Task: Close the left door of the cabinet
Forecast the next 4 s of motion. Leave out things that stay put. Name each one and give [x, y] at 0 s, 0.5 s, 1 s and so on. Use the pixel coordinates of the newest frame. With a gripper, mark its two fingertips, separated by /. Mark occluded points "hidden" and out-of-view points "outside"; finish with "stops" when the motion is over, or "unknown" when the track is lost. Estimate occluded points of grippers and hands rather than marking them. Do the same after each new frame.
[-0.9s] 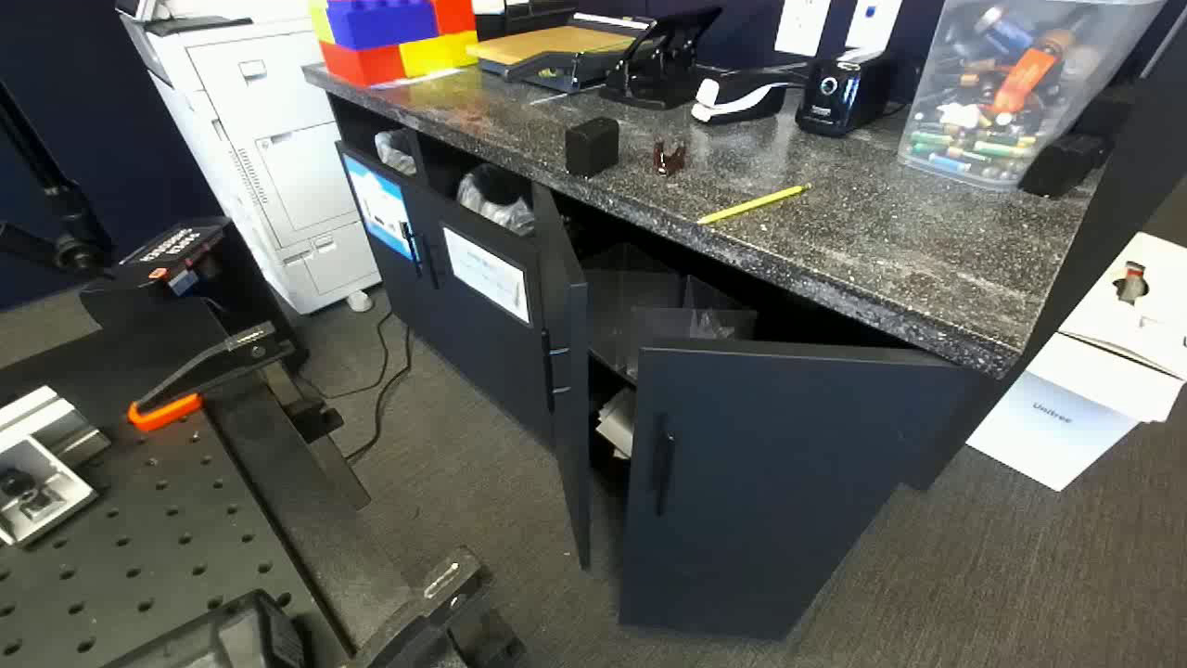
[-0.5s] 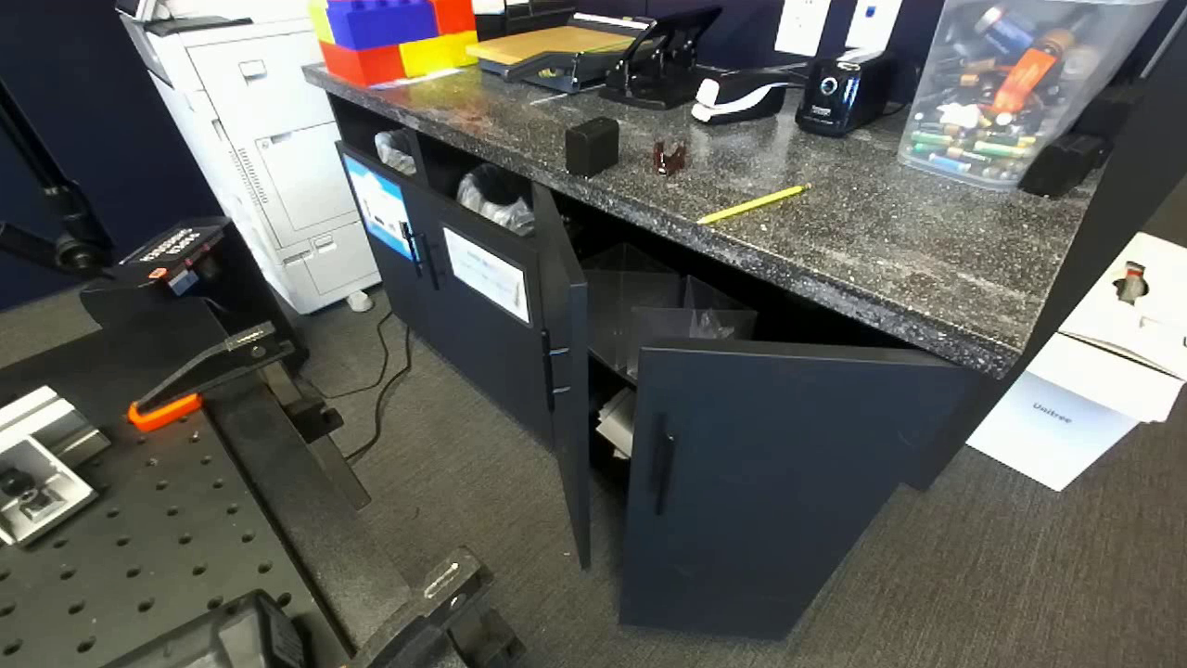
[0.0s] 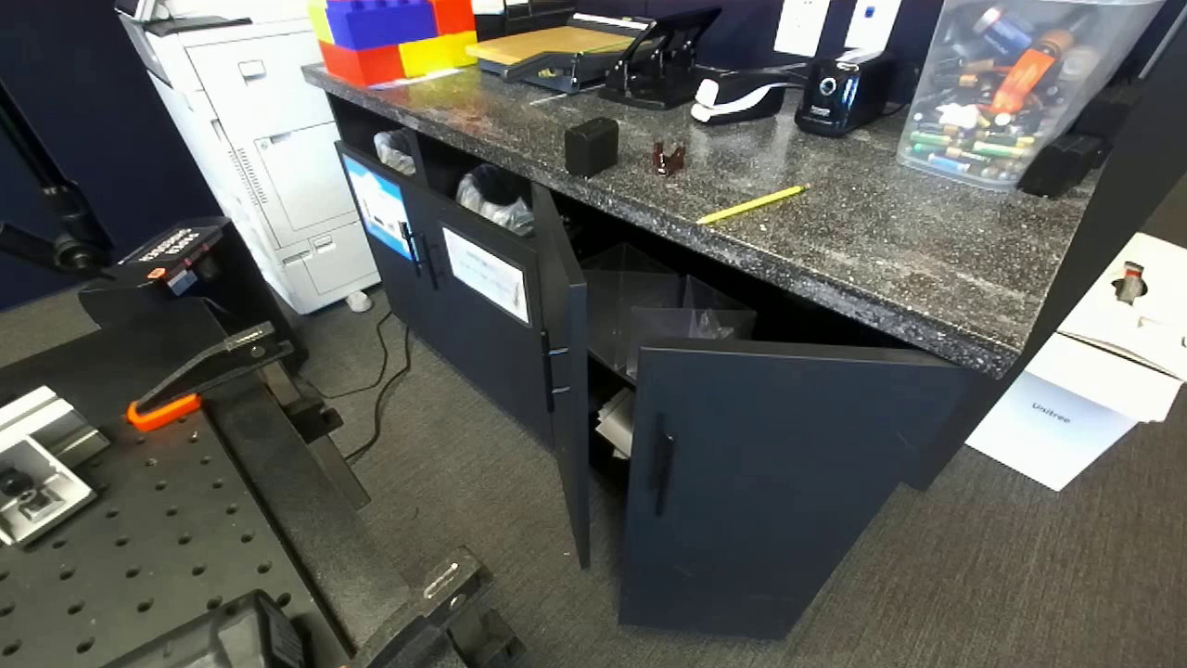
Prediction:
black cabinet door with handle: [564, 373] [564, 373] [564, 373] [564, 373] [572, 372] [583, 370] [596, 365] [605, 360] [605, 360]
robot gripper: outside [451, 223]/[514, 273] [486, 276]/[545, 318] [520, 290]/[572, 328] [548, 293]/[598, 323] [575, 295]/[625, 317] [601, 302]/[651, 319] [603, 308]/[656, 327] [590, 306]/[645, 327]

